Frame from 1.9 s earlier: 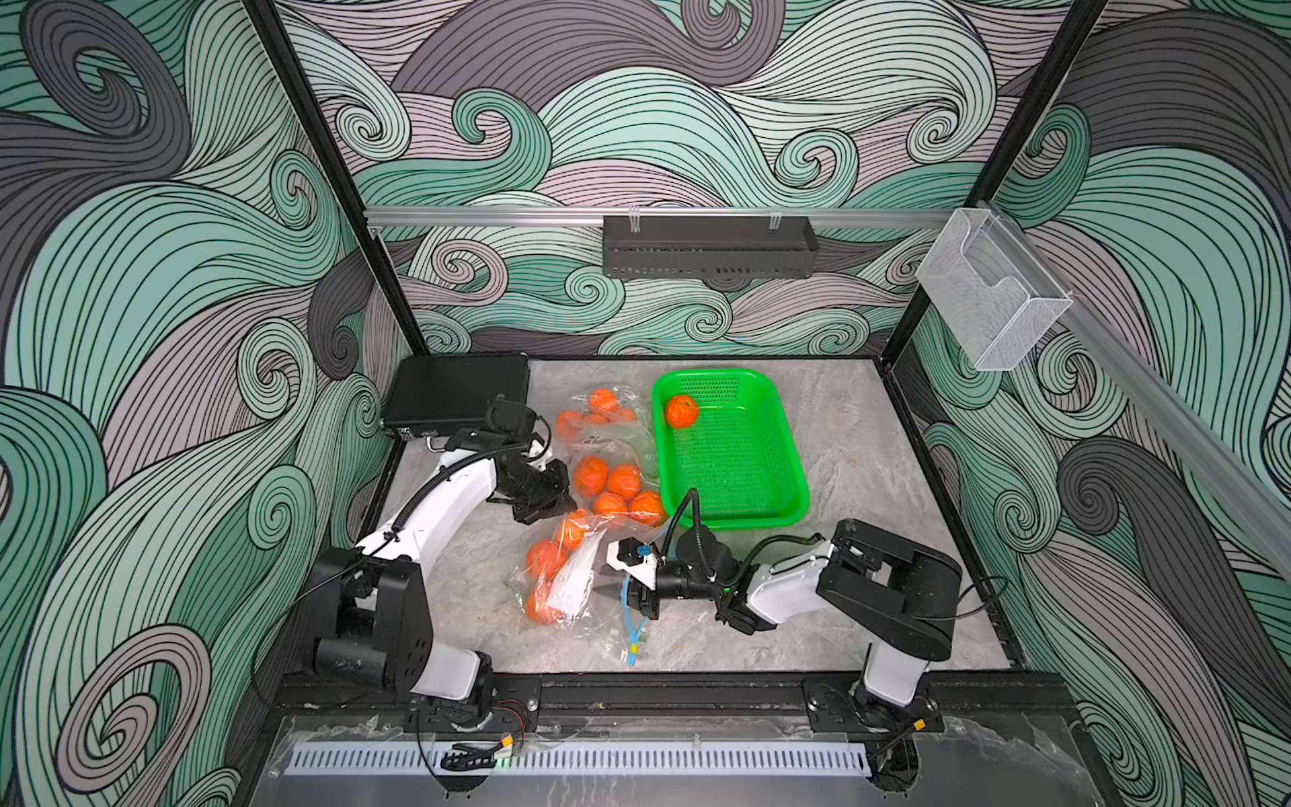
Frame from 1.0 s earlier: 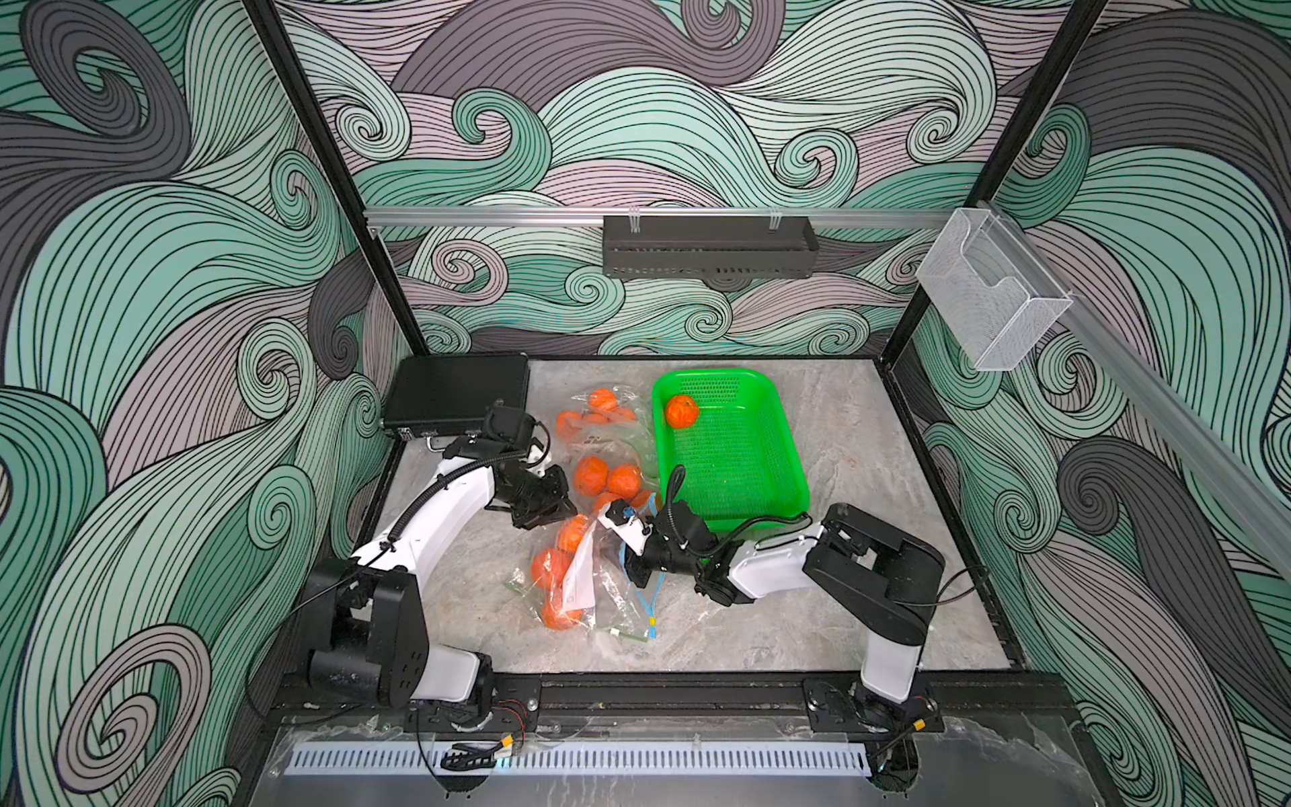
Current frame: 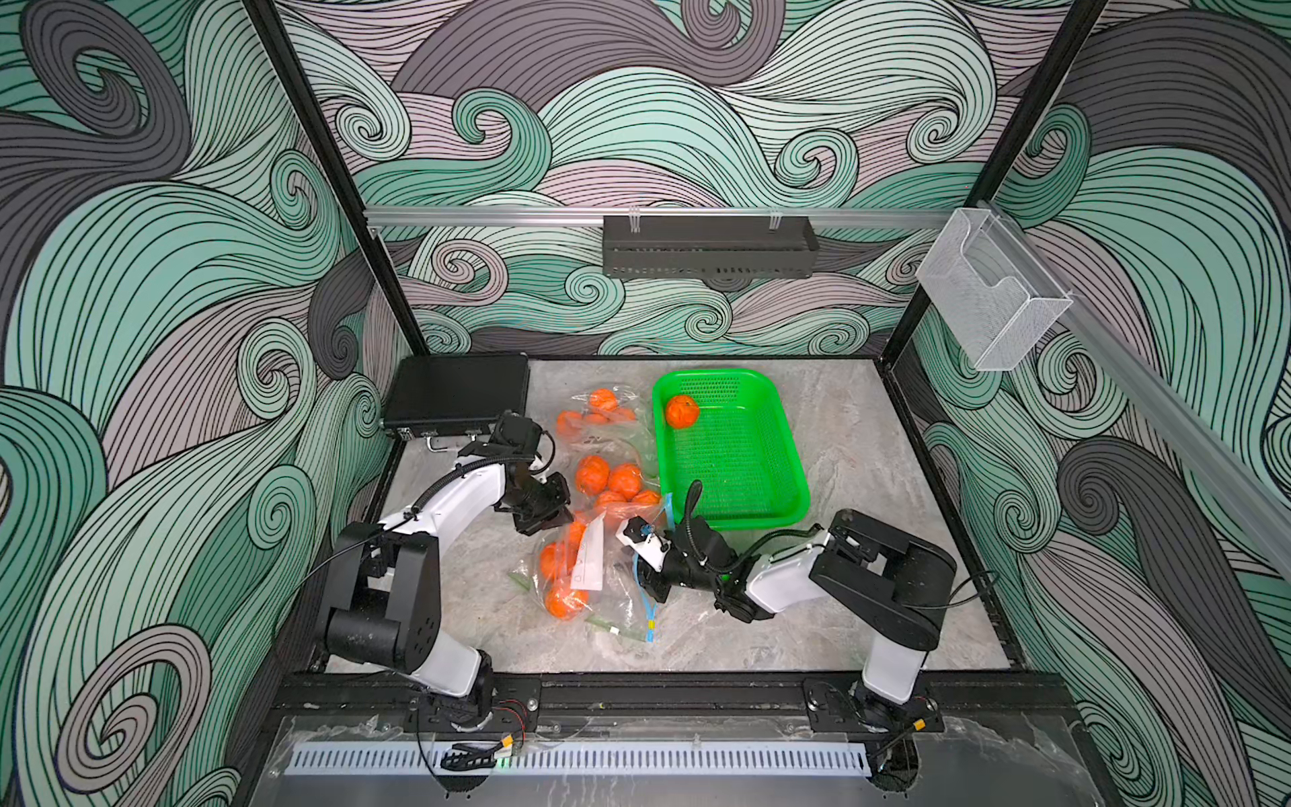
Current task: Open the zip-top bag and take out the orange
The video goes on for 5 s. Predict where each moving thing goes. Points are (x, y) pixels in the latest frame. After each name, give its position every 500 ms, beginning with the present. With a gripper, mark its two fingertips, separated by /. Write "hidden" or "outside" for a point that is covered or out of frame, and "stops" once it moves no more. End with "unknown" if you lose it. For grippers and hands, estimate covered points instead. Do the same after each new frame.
clear zip-top bag with blue zipper: (601, 565) (609, 557) (604, 551) (603, 551) (602, 550) (600, 549) (600, 547) (601, 538) (601, 538) (589, 545) (589, 545)
orange: (579, 535) (594, 508) (588, 499) (572, 508) (573, 504) (576, 499) (575, 490) (571, 476) (570, 481) (537, 500) (537, 500)
orange: (565, 597) (565, 580) (559, 572) (561, 578) (558, 576) (554, 573) (551, 566) (549, 551) (550, 554) (545, 563) (546, 564)
orange: (557, 561) (568, 540) (561, 533) (557, 542) (556, 539) (555, 535) (554, 527) (553, 513) (555, 519) (529, 533) (531, 534)
robot's left gripper: (571, 521)/(571, 520) (589, 503)/(590, 502) (573, 496)/(588, 493) (524, 505)/(560, 488) (528, 514)/(550, 494) (554, 493)/(555, 492) (553, 480)/(554, 480) (545, 468)/(545, 468) (547, 460)/(554, 460) (498, 487)/(536, 462) (498, 507)/(531, 477)

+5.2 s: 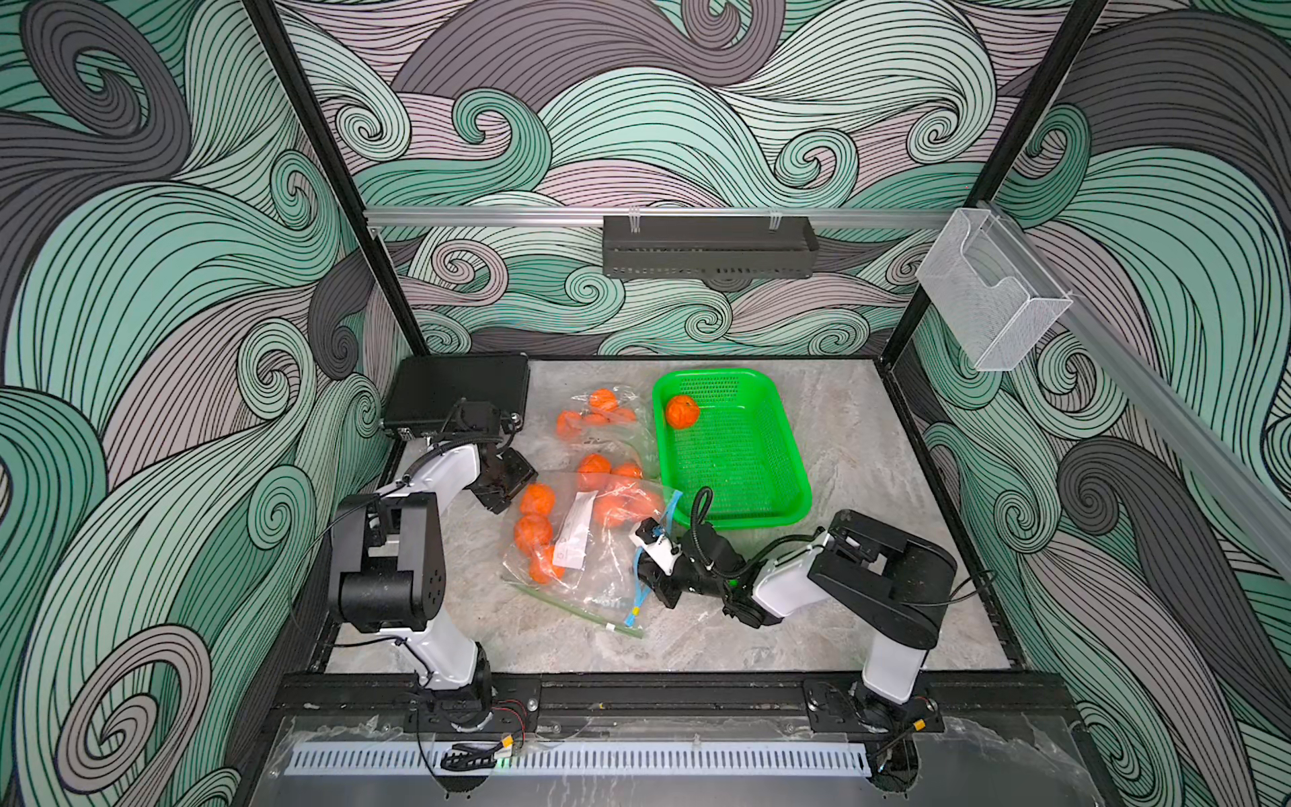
orange: (537, 500) (541, 500) (557, 486) (551, 495) (537, 498) (537, 498) (543, 494) (554, 488) (566, 485) (569, 488) (569, 500)
orange: (547, 565) (551, 569) (551, 560) (549, 563) (547, 561) (547, 561) (549, 563) (551, 559) (553, 545) stops
orange: (533, 535) (537, 537) (544, 525) (539, 531) (531, 532) (533, 533) (537, 530) (544, 525) (551, 518) (551, 513) (553, 505)
robot's left gripper: (511, 501)/(532, 481) (527, 483)/(527, 482) (550, 468)/(550, 467) (543, 467)/(549, 465) (508, 462)/(546, 444) (505, 483)/(537, 461) (531, 488)/(532, 487) (537, 457)/(538, 456) (548, 457)/(548, 457) stops

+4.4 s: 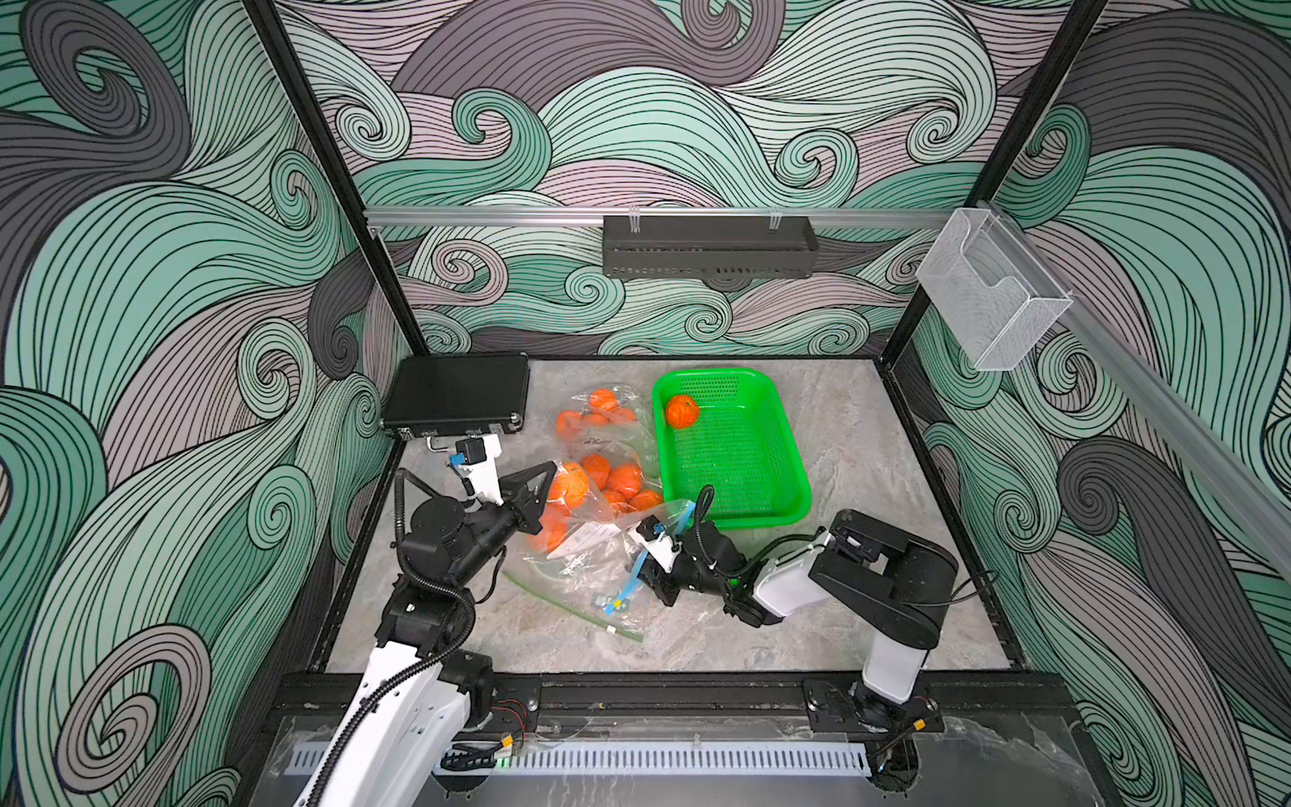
orange: (569, 486) (569, 497) (569, 508) (593, 529) (591, 529) (593, 531) (601, 551) (609, 570) stops
orange: (553, 537) (556, 539) (559, 541) (559, 551) (557, 553) (557, 557) (560, 562) stops
robot's left gripper: (553, 465)/(554, 465) (557, 464)/(557, 464) (543, 461)/(543, 461) (532, 453)/(533, 453) (530, 443)/(530, 443) (531, 448)/(532, 448) (520, 448)/(520, 448) (523, 458)/(524, 457) stops
robot's right gripper: (627, 568)/(632, 559) (627, 568)/(632, 559) (627, 567)/(632, 558) (620, 580)/(626, 557) (622, 576)/(631, 550) (615, 564)/(618, 560) (628, 582)/(628, 582) (643, 589)/(652, 560) (666, 566)/(671, 551) (639, 562)/(644, 545) (605, 599)/(609, 552)

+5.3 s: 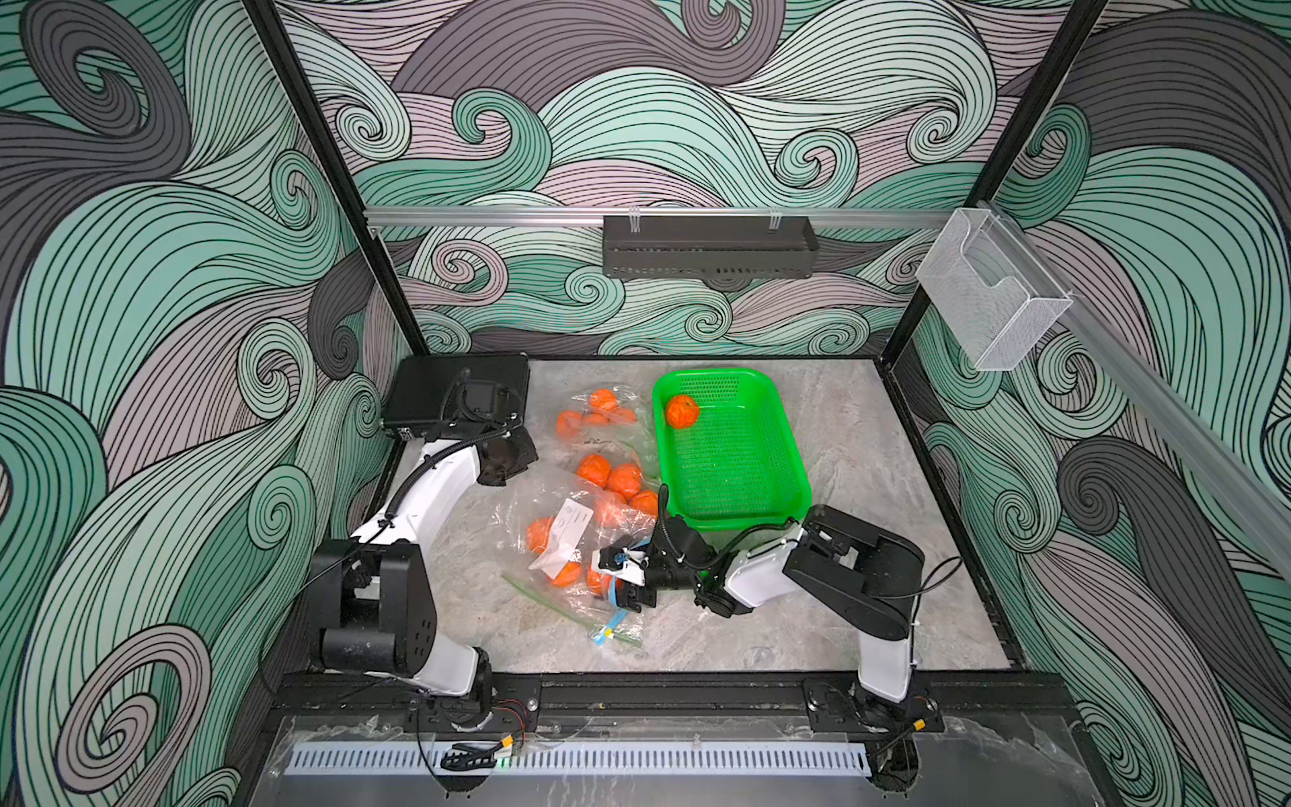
orange: (603, 575) (650, 587) (706, 496) (725, 422) (718, 411) stops
robot's right gripper: (597, 597)/(601, 557) (637, 608)/(644, 572) (689, 505)/(709, 482) (715, 415)/(739, 413) (706, 408)/(730, 407) (702, 406)/(730, 405) (724, 399)/(753, 396) (687, 552)/(694, 544) (649, 562)/(653, 554) (612, 566)/(617, 548) (579, 580)/(584, 540)

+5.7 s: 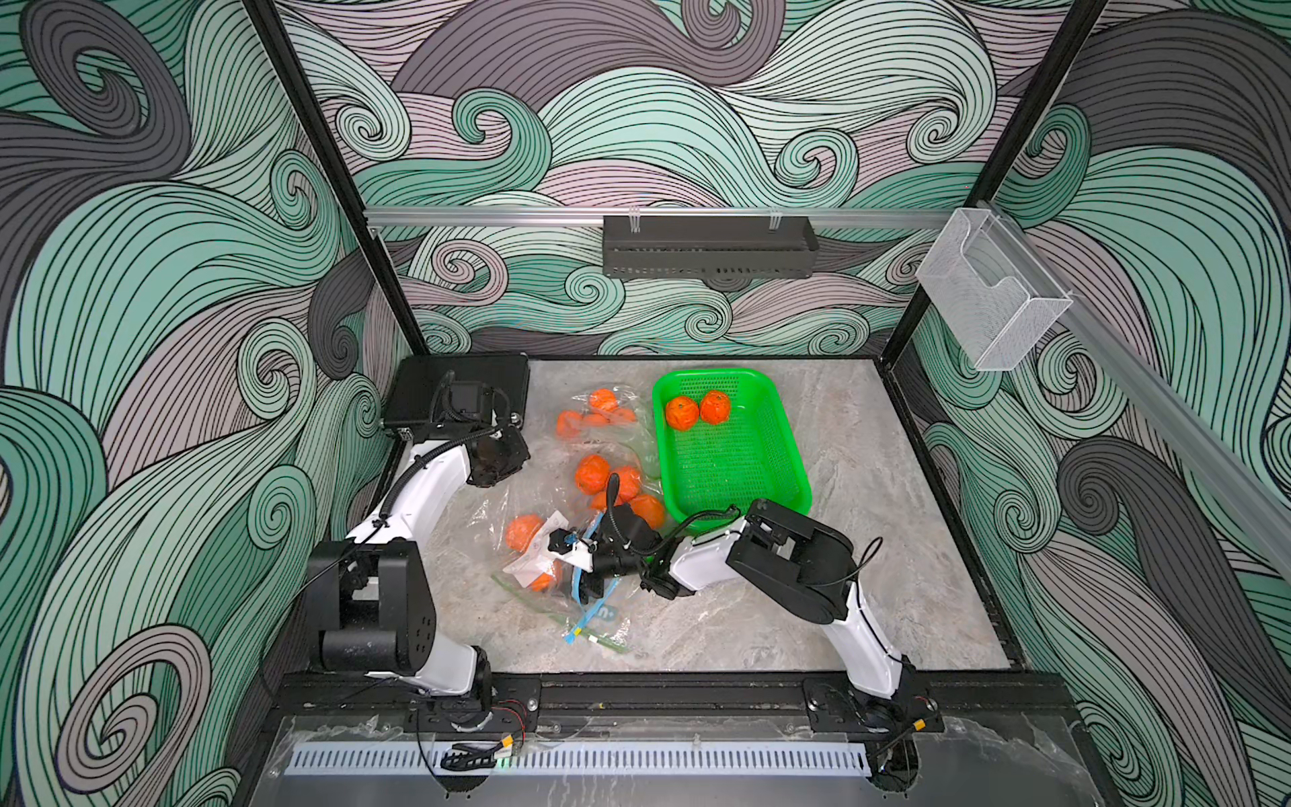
clear zip-top bag with blue zipper: (553, 559) (565, 555) (573, 553) stops
orange: (545, 573) (572, 570) (617, 561) (659, 547) (702, 516) (740, 418) stops
robot's right gripper: (544, 589)/(548, 553) (566, 588)/(572, 557) (618, 577)/(629, 549) (651, 575)/(664, 547) (693, 549)/(711, 524) (729, 422)/(754, 418) (735, 411)/(759, 408) (732, 409)/(763, 401) (735, 417)/(764, 409) (691, 549)/(699, 539) (649, 575)/(654, 567)

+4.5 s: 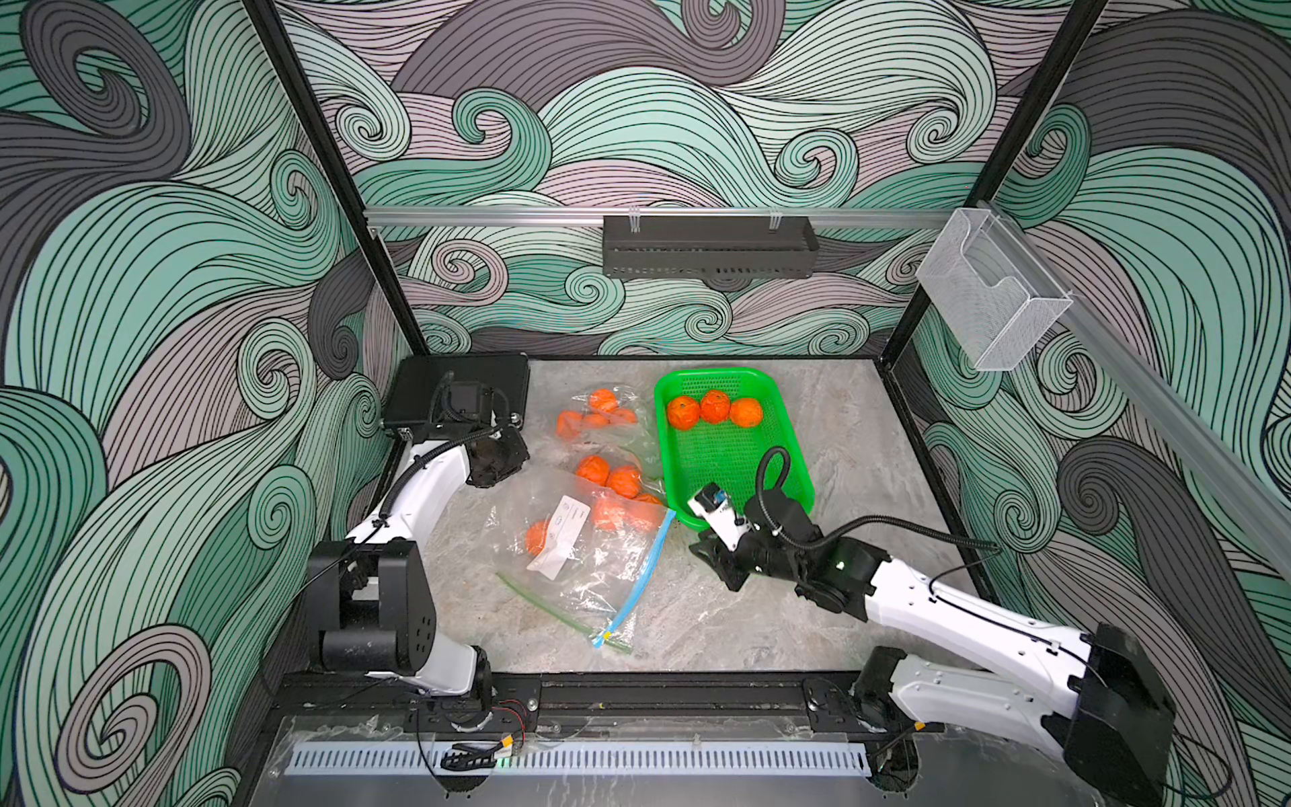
clear zip-top bag with blue zipper: (583, 553) (579, 554) (573, 555) (569, 554) (567, 551) (564, 547) (562, 544) (559, 541) (551, 533) (565, 535) (595, 546)
orange: (541, 539) (541, 539) (538, 538) (534, 537) (531, 537) (532, 532) (540, 531) (552, 531) (547, 519) (559, 522) (591, 543)
clear bag of oranges with green zipper: (589, 547) (589, 547) (589, 547) (589, 547) (589, 547) (589, 546) (589, 544) (590, 539) (594, 527) (602, 521) (615, 526)
robot's left gripper: (518, 462)/(519, 462) (518, 462)/(519, 462) (515, 470)/(524, 464) (470, 503)/(516, 473) (508, 532)/(519, 522) (509, 525)/(514, 520) (519, 526)/(521, 524) (531, 538)/(532, 537) stops
robot's right gripper: (691, 549)/(699, 539) (649, 575)/(654, 567) (591, 568)/(596, 550) (592, 574)/(597, 555) (593, 572)/(597, 553) (595, 576)/(599, 557) (594, 578)/(598, 558) (568, 562)/(577, 533) (543, 544)/(557, 510) (542, 533)/(552, 511) (592, 559)/(600, 536)

